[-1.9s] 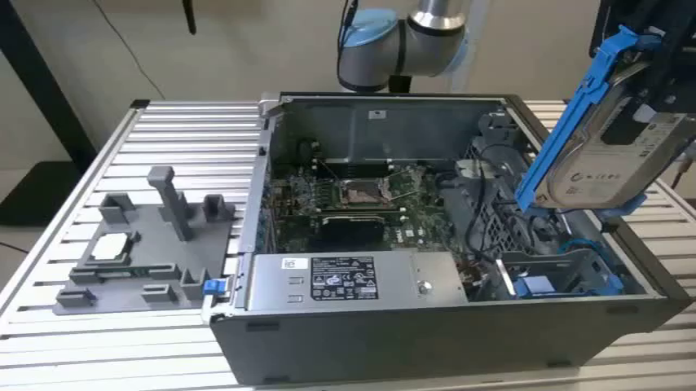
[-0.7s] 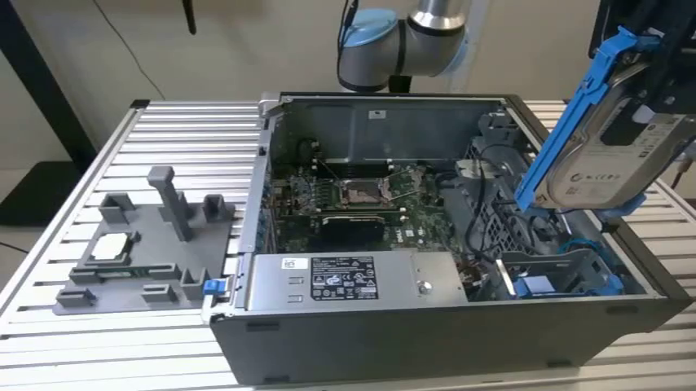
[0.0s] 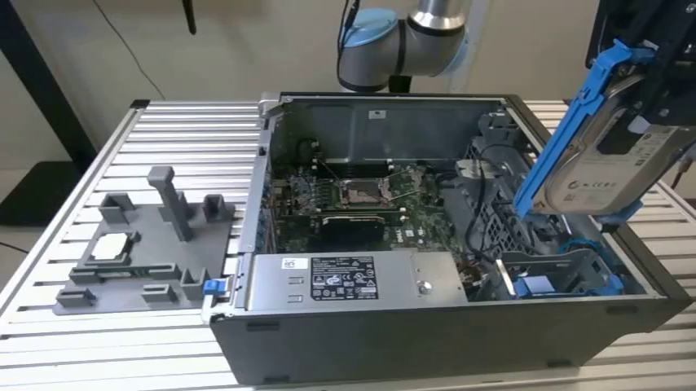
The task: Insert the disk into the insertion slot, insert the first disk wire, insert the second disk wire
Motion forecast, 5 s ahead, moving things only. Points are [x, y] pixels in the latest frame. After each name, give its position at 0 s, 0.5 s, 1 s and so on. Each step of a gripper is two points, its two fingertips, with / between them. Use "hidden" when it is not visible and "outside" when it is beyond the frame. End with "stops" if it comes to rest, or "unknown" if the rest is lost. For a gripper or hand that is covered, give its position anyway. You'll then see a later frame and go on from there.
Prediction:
hard disk in blue caddy: [613, 144] [610, 151] [607, 156] [606, 159] [604, 161] [602, 164] [597, 175] [595, 184] [594, 192] [592, 200] [592, 209]
gripper: [600, 142]/[600, 142] [596, 149]/[596, 149] [593, 155]/[593, 155] [591, 158]/[591, 158] [591, 158]/[591, 158] [589, 161]/[589, 161] [585, 170]/[585, 170] [582, 180]/[582, 180] [581, 190]/[581, 190] [579, 197]/[579, 197] [581, 204]/[581, 204]

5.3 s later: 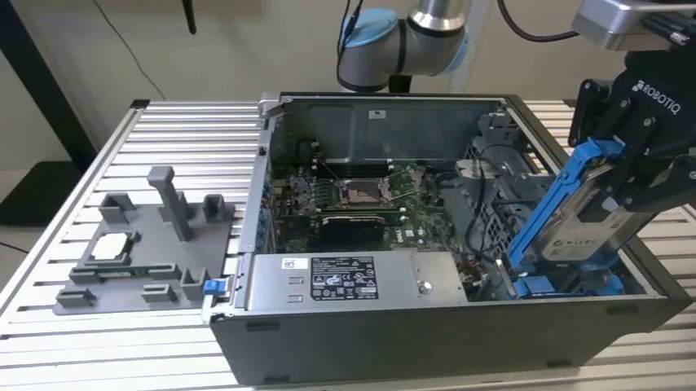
hard disk in blue caddy: [592, 214] [588, 219] [585, 225] [582, 229] [576, 235] [572, 240] [569, 244] [558, 259] [547, 276] [538, 290] [536, 293]
gripper: [581, 208]/[581, 208] [578, 215]/[578, 215] [575, 219]/[575, 219] [570, 224]/[570, 224] [566, 230]/[566, 230] [562, 236]/[562, 236] [560, 239]/[560, 239] [560, 239]/[560, 239] [545, 200]/[592, 266] [549, 194]/[597, 261] [551, 185]/[600, 251]

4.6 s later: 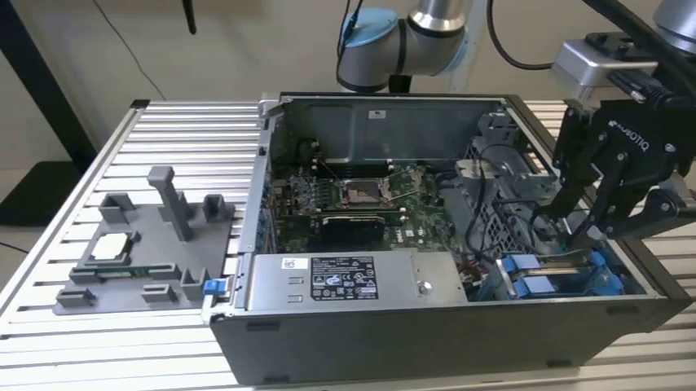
gripper: [550, 192]/[598, 259] [551, 183]/[599, 249] [545, 176]/[591, 239] [540, 173]/[584, 234] [538, 175]/[582, 235] [538, 175]/[582, 235] [538, 175]/[582, 236] [537, 178]/[580, 238] stops

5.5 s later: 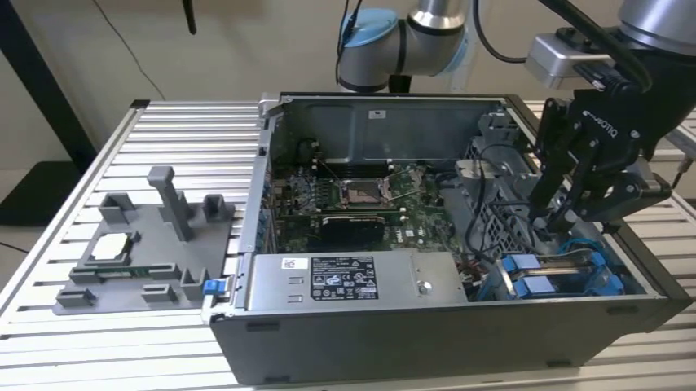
gripper: [533, 179]/[576, 240] [532, 179]/[574, 240] [532, 179]/[574, 240] [531, 179]/[573, 240] [530, 178]/[570, 239] [529, 177]/[569, 238] [528, 174]/[567, 236] [526, 169]/[563, 232] [524, 164]/[558, 227] [527, 165]/[563, 229] [529, 168]/[565, 233]

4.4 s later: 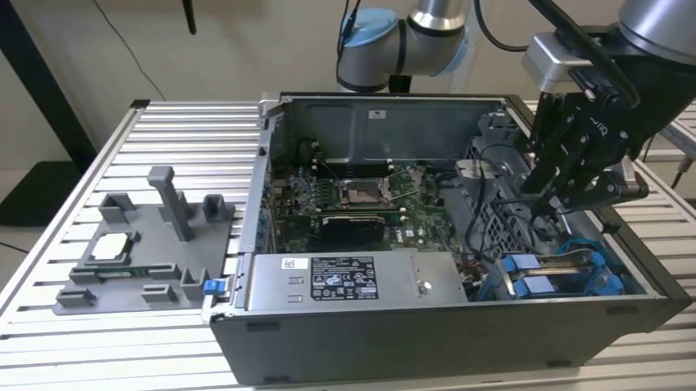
gripper: [526, 165]/[562, 228] [528, 167]/[565, 232] [539, 206]/[539, 206] [539, 206]/[539, 206] [539, 206]/[539, 206] [539, 207]/[539, 207] [543, 209]/[543, 209] [548, 211]/[548, 211] [554, 215]/[554, 215] [558, 221]/[558, 221] [562, 228]/[562, 228]

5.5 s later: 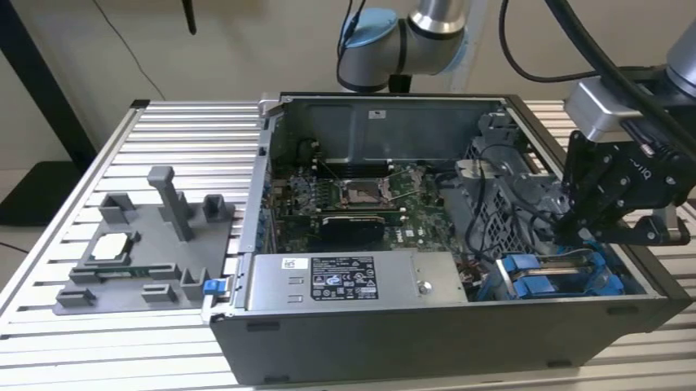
gripper: [565, 236]/[565, 236] [569, 244]/[569, 244] [570, 247]/[570, 247] [569, 248]/[569, 248] [569, 254]/[569, 254] [568, 256]/[568, 256] [568, 254]/[568, 254] [567, 249]/[567, 249] [573, 250]/[573, 250] stops

